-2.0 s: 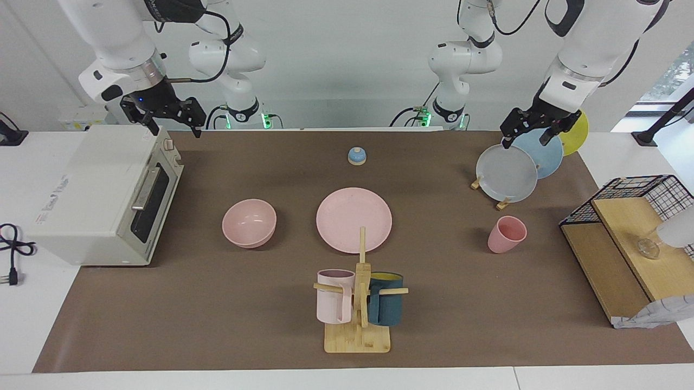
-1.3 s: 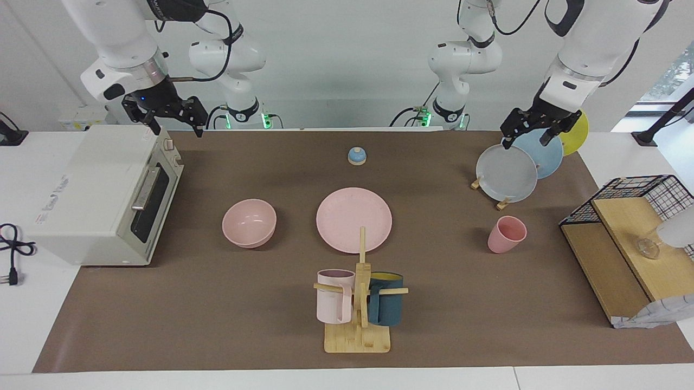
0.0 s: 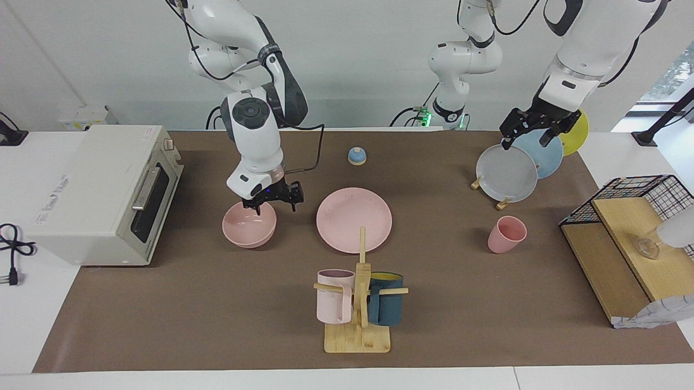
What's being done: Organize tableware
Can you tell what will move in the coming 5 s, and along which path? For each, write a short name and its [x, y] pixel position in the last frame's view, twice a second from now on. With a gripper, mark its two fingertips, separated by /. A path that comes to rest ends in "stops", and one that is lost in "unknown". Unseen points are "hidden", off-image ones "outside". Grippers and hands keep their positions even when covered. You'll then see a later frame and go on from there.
pink bowl: [249, 223] [249, 223] [250, 220] [271, 210] [313, 192] [350, 199] [355, 208] stops
pink cup: [506, 234] [506, 234] [506, 234] [506, 234] [506, 234] [506, 234] [506, 234] [506, 234] [506, 234] [504, 234] [488, 210]
robot's left gripper: [507, 147]/[542, 144] [508, 148]/[543, 145] [507, 151]/[542, 148] [507, 151]/[542, 148] [505, 169]/[539, 166] [490, 224]/[521, 221] [482, 233]/[512, 230] [479, 236]/[506, 232] [490, 237]/[497, 236] [495, 232]/[497, 232] [479, 205]/[481, 205]
robot's right gripper: [260, 213]/[292, 210] [265, 216]/[289, 214] [276, 216]/[278, 216] [286, 203]/[287, 202] [336, 187]/[337, 187] [377, 197]/[378, 197] [379, 206]/[380, 205] [377, 207]/[378, 207] [374, 208]/[379, 208] [363, 203]/[390, 202] [318, 183]/[352, 184]

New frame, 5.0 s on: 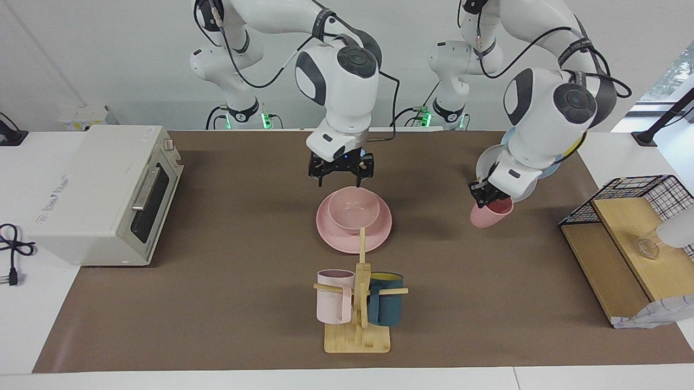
pink cup: [490, 211] [430, 178] [375, 171] [359, 185] [359, 196] [359, 203] [356, 205] stops
robot's left gripper: [481, 206]/[483, 206] [419, 173]/[421, 173] [359, 164]/[361, 164] [343, 183]/[344, 182] [344, 195]/[346, 195] [344, 202]/[345, 201] [338, 208]/[348, 206] [332, 207]/[361, 199] [387, 190]/[419, 183] [472, 176]/[507, 173] [480, 166]/[515, 164]
robot's right gripper: [321, 184]/[355, 185] [235, 176]/[273, 179] [166, 146]/[206, 149] [138, 138]/[176, 143] [138, 136]/[176, 140] [148, 138]/[187, 141] [146, 140]/[185, 142] [144, 140]/[182, 142] [143, 139]/[182, 142] [138, 139]/[176, 142] [138, 139]/[175, 143]

